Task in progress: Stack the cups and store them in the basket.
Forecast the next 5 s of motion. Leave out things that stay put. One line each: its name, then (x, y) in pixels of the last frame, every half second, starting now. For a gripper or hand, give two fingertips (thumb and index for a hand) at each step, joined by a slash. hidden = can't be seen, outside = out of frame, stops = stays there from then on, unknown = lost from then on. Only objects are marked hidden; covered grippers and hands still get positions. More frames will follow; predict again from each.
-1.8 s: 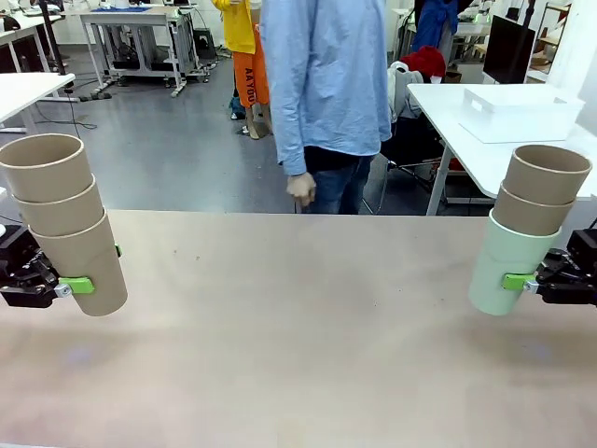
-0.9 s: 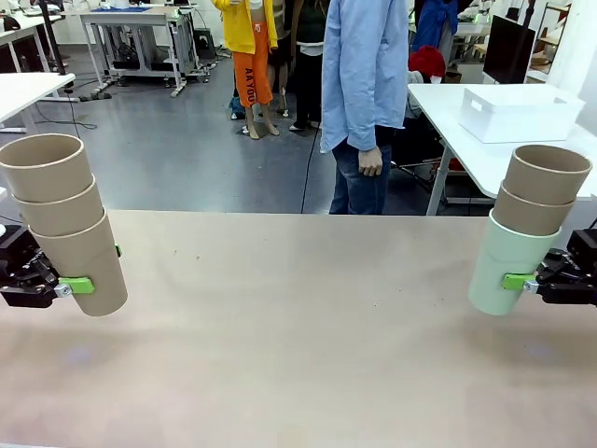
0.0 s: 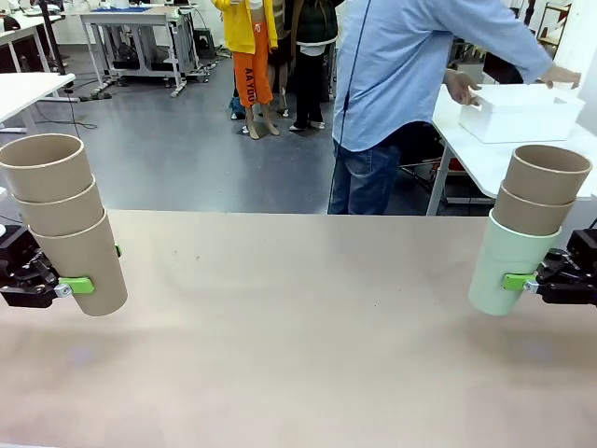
white plastic basket: (521, 113) (520, 110) (501, 87) (482, 72) (469, 74) (452, 89) (417, 114) (373, 133) (338, 143) (327, 156) (320, 195)
hand on the left: (571, 78)/(576, 86) (575, 86)/(582, 91) (549, 69)/(554, 78) (503, 61)/(508, 70) (478, 62)/(484, 73) (438, 74)/(444, 87) (365, 95)/(371, 111) (296, 107)/(299, 126) (256, 113)/(255, 130) (242, 123)/(240, 138) (221, 148)/(219, 165)
hand on the right: (479, 88)/(477, 103) (477, 91)/(473, 102) (466, 60)/(460, 71) (464, 37)/(459, 45) (460, 41)/(456, 51) (460, 52)/(460, 61) (447, 71)/(456, 79) (429, 92)/(439, 99) (409, 107)/(417, 116) (405, 122)/(411, 133) (419, 160)/(426, 172)

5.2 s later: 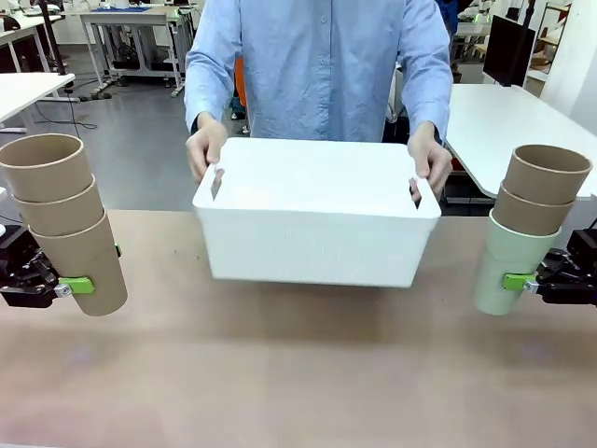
stack of green and brown cups: (525, 229) (525, 229) (525, 229) (525, 229) (525, 229) (525, 229) (525, 229) (529, 221) (503, 185) (457, 132) (354, 178)
white plastic basket: (316, 211) (307, 243) (307, 255) (313, 254) (317, 254) (310, 256) (300, 251) (302, 248) stops
hand on the left: (213, 161)/(209, 178) (195, 195)/(190, 212) (190, 209)/(186, 225) (194, 209)/(190, 224) (197, 209)/(193, 224) (197, 202)/(192, 217) (202, 169)/(194, 187) (207, 160)/(200, 179) (210, 159)/(203, 179) (210, 161)/(204, 180) (215, 161)/(208, 182)
hand on the right: (424, 175)/(430, 189) (423, 203)/(430, 217) (424, 213)/(432, 226) (428, 210)/(436, 222) (430, 209)/(438, 221) (427, 222)/(435, 234) (423, 245)/(430, 254) (425, 249)/(432, 257) stops
robot's right gripper: (484, 253)/(502, 279) (484, 253)/(502, 279) (484, 253)/(502, 279) (484, 253)/(502, 279) (484, 253)/(502, 279) (484, 253)/(502, 279) (484, 253)/(502, 279) (484, 253)/(502, 279) (492, 213)/(512, 238) (448, 177)/(453, 199) (381, 205)/(368, 234)

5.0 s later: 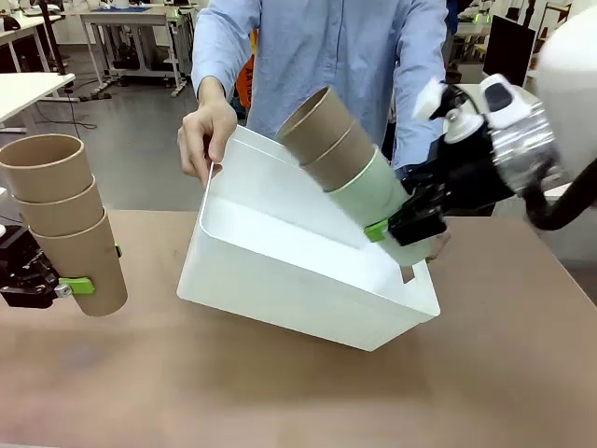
stack of green and brown cups: (354, 178) (351, 189) (322, 203) (304, 234) (299, 254) (301, 264) (305, 273) (313, 281) (324, 286) (336, 292) (335, 291)
white plastic basket: (303, 245) (299, 246) (301, 246) (304, 246) (300, 246) (297, 247) (294, 247) (298, 248) (306, 249) (314, 250) (313, 249)
hand on the left: (215, 161)/(208, 182) (213, 161)/(206, 182) (214, 163)/(206, 182) (217, 164)/(209, 182) (212, 168)/(205, 185) (209, 170)/(202, 187) (208, 171)/(200, 189) (205, 178)/(197, 195) (201, 190)/(194, 204) (197, 201)/(190, 213) (195, 199)/(189, 212)
hand on the right: (425, 254)/(432, 259) (423, 255)/(430, 259) (423, 255)/(431, 259) (424, 255)/(432, 259) (420, 256)/(427, 260) (416, 257)/(423, 262) (413, 260)/(419, 264) (418, 253)/(424, 258) (429, 240)/(435, 247) (439, 227)/(446, 235) (437, 225)/(444, 234)
robot's right gripper: (381, 205)/(368, 234) (375, 215)/(363, 246) (354, 221)/(339, 251) (333, 244)/(319, 273) (326, 265)/(315, 295) (325, 278)/(319, 308) (324, 278)/(319, 311) (327, 255)/(320, 290) (412, 200)/(417, 232) (525, 180)/(549, 199) (531, 183)/(554, 206)

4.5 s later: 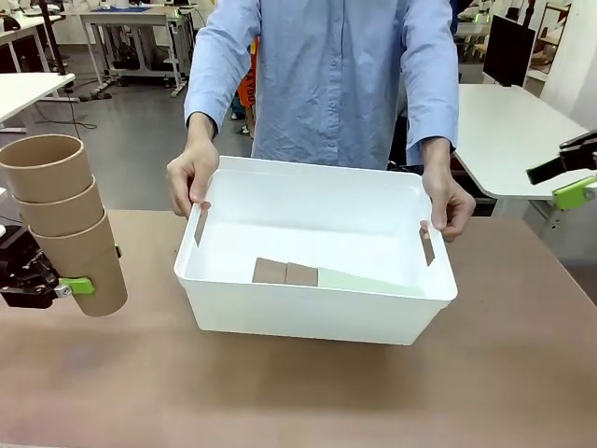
stack of brown cups: (69, 223) (69, 223) (69, 223) (69, 223) (68, 218) (63, 192) (59, 165) (120, 90) (210, 96) (262, 132) (287, 163)
stack of green and brown cups: (336, 292) (335, 291) (334, 289) (335, 282) (331, 276) (309, 281) (287, 286) stops
hand on the left: (197, 201)/(190, 213) (195, 199)/(189, 212) (194, 197)/(188, 211) (193, 211)/(188, 224) (193, 223)/(187, 236) (190, 225)/(184, 238) (188, 228)/(182, 240) (186, 226)/(180, 239) stops
hand on the right: (439, 227)/(446, 235) (437, 225)/(444, 234) (436, 224)/(443, 232) (436, 198)/(444, 206) (435, 176)/(444, 186) (429, 176)/(437, 185) (424, 176)/(431, 185) stops
robot's left gripper: (96, 285)/(121, 252) (96, 285)/(121, 252) (96, 285)/(121, 252) (96, 285)/(121, 252) (96, 285)/(121, 252) (96, 285)/(121, 252) (84, 235)/(110, 206) (127, 150)/(140, 130) (209, 154)/(207, 134) (257, 195)/(251, 171) (282, 220)/(278, 193)

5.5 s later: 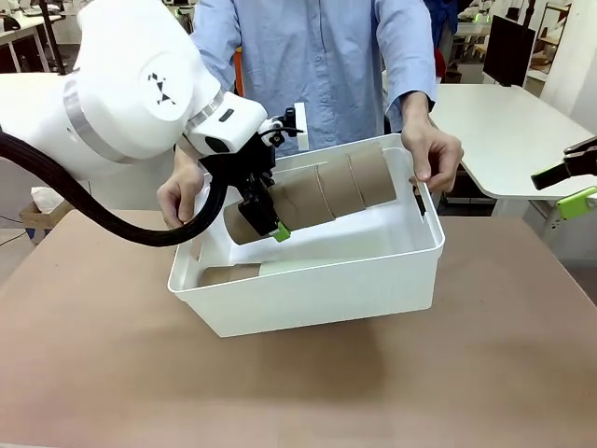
stack of brown cups: (312, 193) (312, 207) (317, 215) (303, 226) (291, 237) (292, 231) (291, 220) (294, 217) (296, 215) (296, 192) (299, 146)
stack of green and brown cups: (284, 281) (281, 278) (279, 272) (285, 276) (285, 274) (285, 268) (285, 255) (287, 252) (290, 249) (290, 226) hidden
white plastic basket: (309, 239) (303, 235) (299, 231) (306, 235) (309, 234) (315, 229) (315, 221) (318, 219) (320, 217) (319, 194) (321, 146)
hand on the left: (185, 219)/(179, 232) (183, 218)/(178, 231) (181, 211)/(175, 225) (188, 217)/(182, 229) (189, 214)/(184, 227) (194, 195)/(188, 209) (196, 173)/(189, 187) (198, 170)/(192, 184) (200, 167)/(194, 182) (202, 144)/(197, 160) (220, 98)/(215, 113)
hand on the right: (424, 178)/(431, 187) (416, 176)/(423, 185) (411, 169)/(419, 178) (414, 179)/(421, 187) (418, 177)/(425, 185) (429, 182)/(437, 190) (436, 183)/(443, 191) (439, 180)/(446, 188) (442, 176)/(449, 186) (438, 147)/(446, 158) (427, 98)/(436, 113)
robot's left gripper: (286, 238)/(284, 209) (288, 246)/(284, 218) (293, 250)/(289, 219) (294, 243)/(291, 211) (264, 188)/(263, 161) (175, 134)/(181, 114) (40, 156)/(66, 130) (16, 170)/(46, 141) stops

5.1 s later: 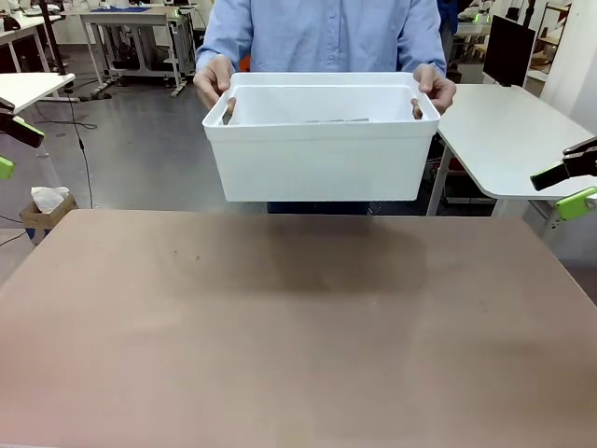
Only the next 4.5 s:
stack of brown cups: (300, 137) hidden hidden (286, 115) (330, 105) (382, 94) hidden hidden hidden hidden
white plastic basket: (322, 136) (316, 122) (310, 123) (304, 124) (350, 113) (403, 100) (451, 86) (482, 78) (489, 88) (497, 97)
hand on the left: (224, 89)/(219, 105) (233, 77)/(229, 91) (229, 83)/(225, 96) (224, 88)/(221, 101) (278, 81)/(278, 96) (345, 77)/(350, 91) (428, 70)/(434, 81) (488, 65)/(494, 74) (499, 75)/(506, 84) (510, 86)/(518, 94)
hand on the right: (425, 90)/(434, 105) (407, 83)/(414, 96) (391, 85)/(399, 96) (376, 88)/(384, 96) (409, 74)/(416, 81) (446, 58)/(451, 66) (466, 47)/(468, 56) (474, 42)/(476, 51) (476, 52)/(476, 61) (477, 62)/(476, 71)

